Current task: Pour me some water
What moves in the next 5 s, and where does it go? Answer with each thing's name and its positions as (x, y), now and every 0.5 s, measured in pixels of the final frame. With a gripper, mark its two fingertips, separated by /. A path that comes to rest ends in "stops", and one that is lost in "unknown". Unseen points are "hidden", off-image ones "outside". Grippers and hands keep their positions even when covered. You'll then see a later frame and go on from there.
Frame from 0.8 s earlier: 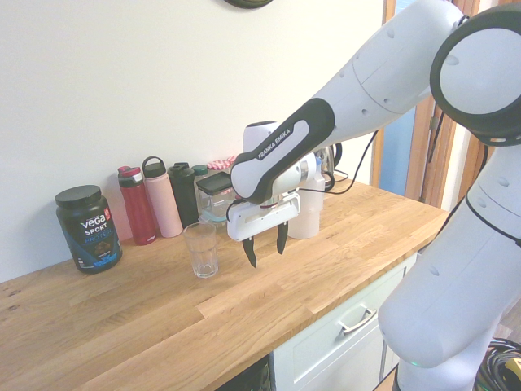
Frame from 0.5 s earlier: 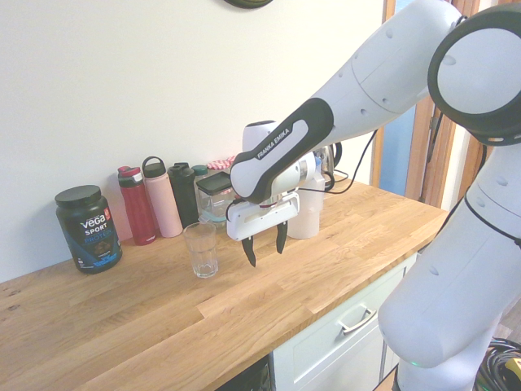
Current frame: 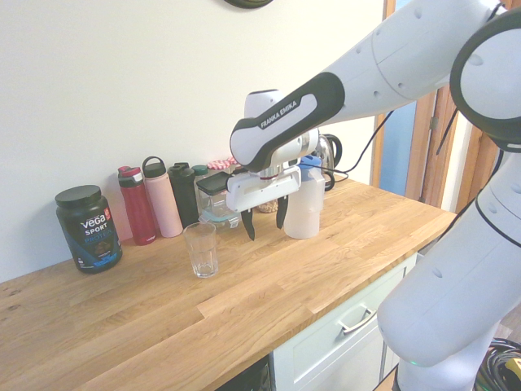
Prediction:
translucent pitcher with blue lid: (302, 197) (302, 197) (302, 197) (302, 197) (301, 197) (300, 197) (298, 196) (299, 187) (285, 174) (258, 185) (245, 203)
robot gripper: (253, 240)/(279, 229) (272, 187)/(300, 177) (287, 186)/(313, 178) (302, 190)/(326, 182) (304, 191)/(323, 183) (306, 191)/(320, 184) (308, 191)/(316, 186) (311, 180)/(317, 177) (301, 165)/(307, 162) (279, 171)/(283, 167) (264, 184)/(267, 180)

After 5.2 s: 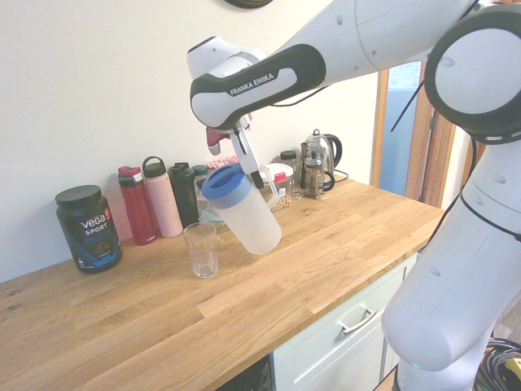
translucent pitcher with blue lid: (243, 209) (246, 213) (246, 216) (246, 214) (245, 211) (258, 189) (278, 183) (294, 188) (291, 188) (290, 190) (291, 193)
robot gripper: (260, 188)/(263, 184) (259, 192)/(262, 188) (256, 194)/(259, 190) (254, 192)/(257, 188) (252, 190)/(255, 186) (271, 170)/(275, 166) (294, 166)/(298, 163) (310, 176)/(314, 172) (304, 182)/(310, 178) (303, 185)/(309, 182) (304, 188)/(310, 185)

